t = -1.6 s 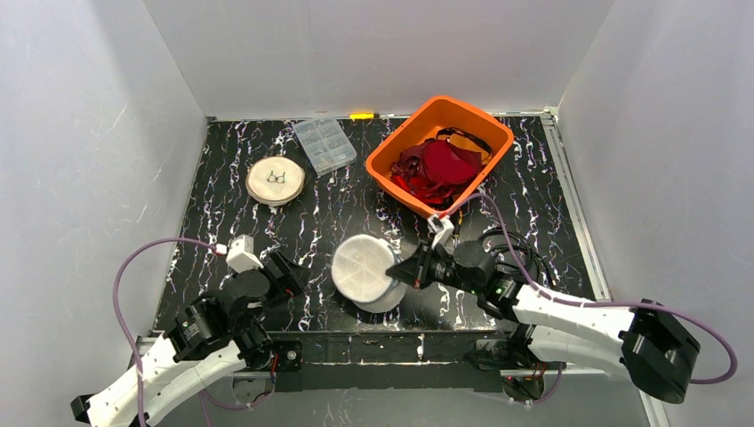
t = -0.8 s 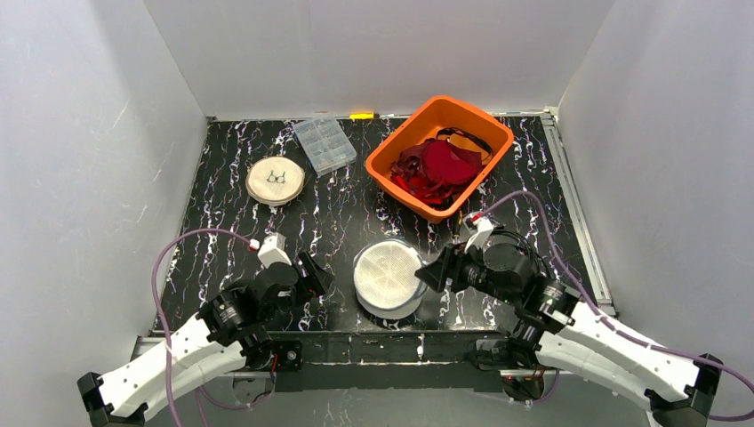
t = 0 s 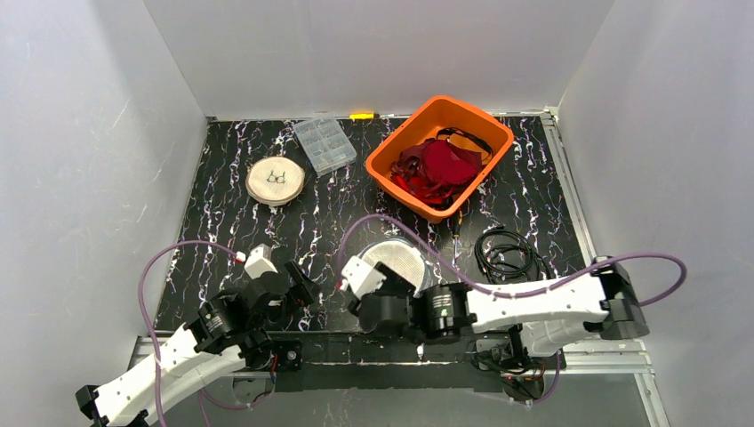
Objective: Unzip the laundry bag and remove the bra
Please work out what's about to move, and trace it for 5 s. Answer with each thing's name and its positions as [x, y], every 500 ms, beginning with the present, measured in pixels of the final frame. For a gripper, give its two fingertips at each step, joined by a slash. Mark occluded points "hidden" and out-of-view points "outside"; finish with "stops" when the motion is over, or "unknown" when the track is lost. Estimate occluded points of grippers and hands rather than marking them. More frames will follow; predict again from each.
white mesh laundry bag: [394, 278] [394, 278] [394, 277] [393, 274] [390, 275] [390, 276] [390, 276] [390, 276] [388, 282] [386, 287] [384, 293]
yellow bra: hidden hidden hidden hidden [389, 272] [389, 272] [389, 272] [386, 272] [375, 274] [367, 276] [365, 281]
robot's left gripper: [295, 299]/[320, 286] [295, 300]/[319, 287] [295, 300]/[319, 287] [303, 297]/[327, 284] [340, 284]/[363, 273] [356, 279]/[367, 273] [361, 278]/[371, 273] [356, 273]/[357, 272] [338, 273]/[340, 273] [332, 277]/[334, 277] [327, 284]/[329, 284]
robot's right gripper: [371, 303]/[385, 281] [369, 312]/[379, 294] [378, 299]/[378, 299] [377, 286]/[377, 286] [399, 270]/[399, 270] [388, 275]/[388, 275] [386, 276]/[386, 276] [407, 268]/[407, 268] [448, 264]/[465, 261] [374, 277]/[383, 270] [363, 291]/[367, 286]

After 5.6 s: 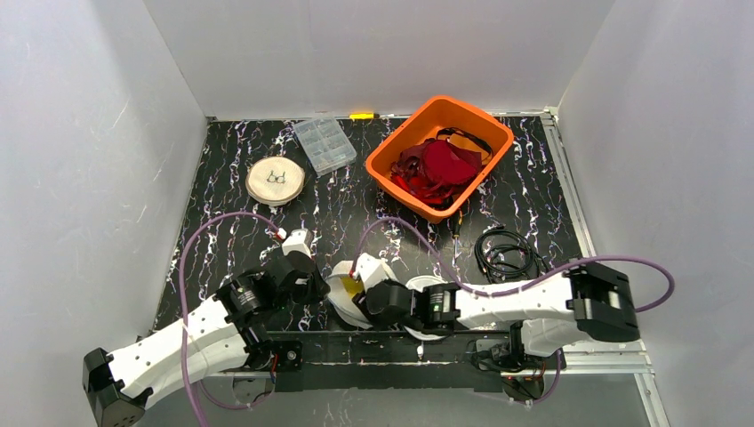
robot's left gripper: [327, 287]/[329, 287] [330, 288]/[331, 288] [336, 288]/[338, 288] [338, 287]/[340, 287] [340, 290]/[342, 290] [340, 291]/[342, 291] [341, 293]/[343, 293] [340, 294]/[342, 294] [338, 295]/[340, 295] [340, 276]/[341, 276] [347, 272]/[349, 272]
robot's right gripper: [364, 310]/[376, 296] [363, 285]/[383, 271] [363, 278]/[387, 265] [362, 284]/[385, 270] [367, 284]/[391, 271] [360, 293]/[382, 282] [362, 289]/[385, 282] [369, 289]/[382, 286] [372, 286]/[372, 286] [385, 286]/[385, 286] [380, 296]/[380, 296]

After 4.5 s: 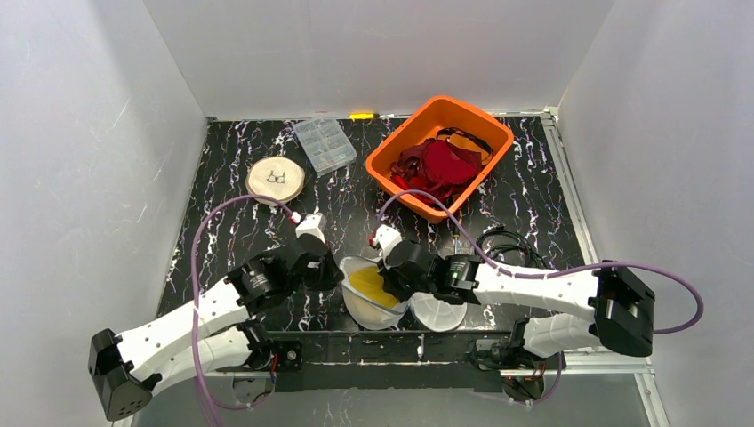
white mesh laundry bag: [395, 295] [394, 295] [395, 298] [398, 304] [400, 303] [394, 309] [394, 302] [383, 289] [387, 284] [392, 280] [395, 285]
yellow bra: [373, 287] [374, 284] [374, 284] [373, 287] [372, 281] [368, 285] [366, 287] [366, 273] [375, 263] [375, 256] [381, 261]
robot's right gripper: [385, 286]/[385, 286] [379, 295]/[379, 295] [391, 270]/[391, 270] [386, 293]/[392, 288] [376, 290]/[393, 280] [376, 288]/[377, 288] [377, 284]/[377, 284] [373, 276]/[373, 276] [393, 255]/[393, 255] [382, 247]/[382, 247] [399, 249]/[399, 249]

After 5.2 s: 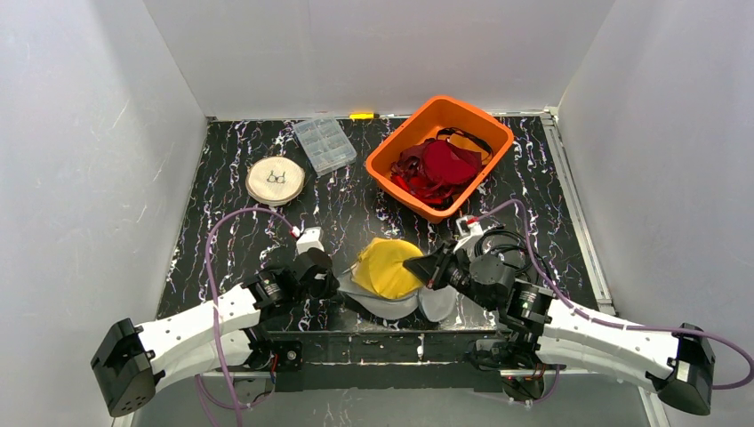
white mesh laundry bag: [396, 291] [392, 291] [389, 290] [384, 287] stops
yellow bra: [388, 268] [378, 281] [370, 289] [364, 290] [362, 290] [362, 290] [362, 290] [361, 283] [359, 263] [362, 243] [372, 221]
robot's left gripper: [335, 282]/[337, 282] [325, 285]/[326, 284] [327, 283]/[329, 283] [316, 288]/[317, 288] [318, 288]/[319, 288] [319, 287]/[320, 286] [317, 287]/[318, 286] [317, 286]/[319, 285] [316, 285]/[317, 284] [315, 285]/[316, 284] [307, 287]/[319, 283]
robot's right gripper: [407, 260]/[407, 260] [407, 271]/[410, 271] [391, 263]/[413, 257] [400, 285]/[421, 289] [383, 290]/[401, 296] [373, 290]/[390, 295] [373, 293]/[392, 297] [374, 292]/[378, 293] [373, 271]/[373, 271] [377, 252]/[377, 252] [385, 237]/[385, 237]

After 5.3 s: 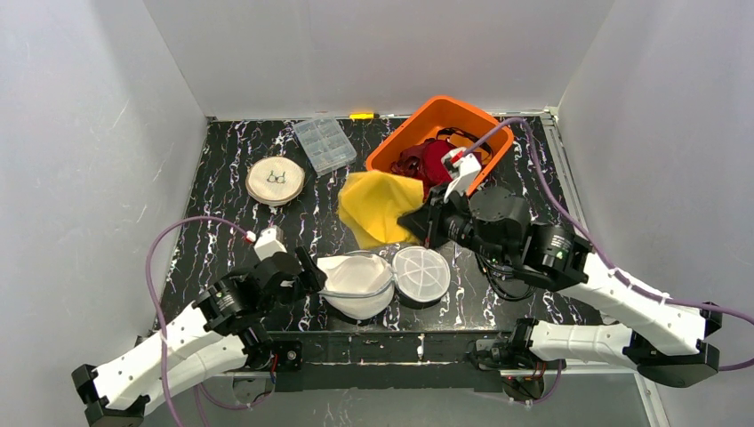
yellow bra: [378, 209] [424, 124] [459, 97] [458, 112] [455, 121] [457, 137] stops
robot's left gripper: [299, 284]/[324, 275] [287, 271]/[317, 260] [286, 263]/[316, 253] [292, 268]/[323, 258] [297, 268]/[327, 259] [297, 274]/[328, 264] [298, 274]/[328, 264] [296, 278]/[326, 269] [300, 295]/[326, 289] [302, 296]/[326, 286] [304, 291]/[323, 282]
robot's right gripper: [401, 217]/[401, 217] [417, 145]/[417, 145] [480, 100]/[480, 100] [462, 124]/[462, 124] [462, 130]/[462, 130] [460, 147]/[463, 150] [464, 128]/[480, 142] [423, 132]/[442, 137] [374, 276]/[388, 266] [369, 277]/[383, 269] [364, 289]/[373, 283]

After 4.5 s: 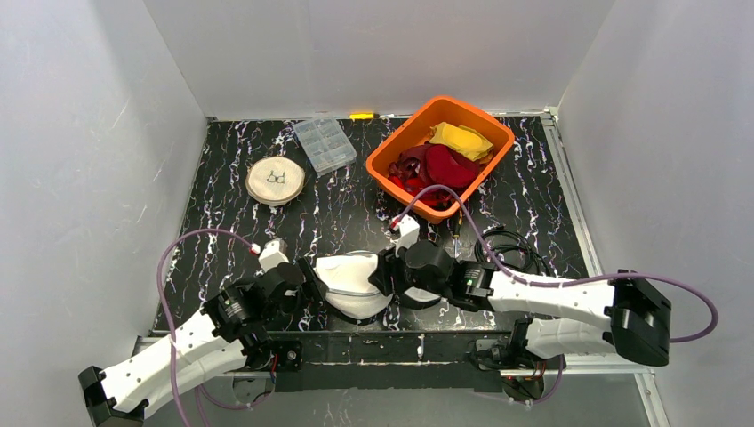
white mesh laundry bag: [381, 282] [381, 282] [381, 282] [385, 282] [390, 282] [394, 284] [395, 285] [391, 301] stops
robot's left gripper: [302, 296]/[326, 286] [304, 291]/[323, 282] [314, 288]/[316, 287] [324, 285]/[326, 285] [329, 284]/[331, 284] [334, 280]/[335, 281] stops
robot's right gripper: [369, 277]/[383, 269] [364, 289]/[373, 282] [365, 288]/[384, 275] [370, 268]/[393, 257] [378, 268]/[397, 252] [373, 271]/[385, 258] [371, 275]/[383, 262] [372, 283]/[372, 283] [370, 268]/[370, 268] [369, 277]/[379, 268] [377, 270]/[396, 259]

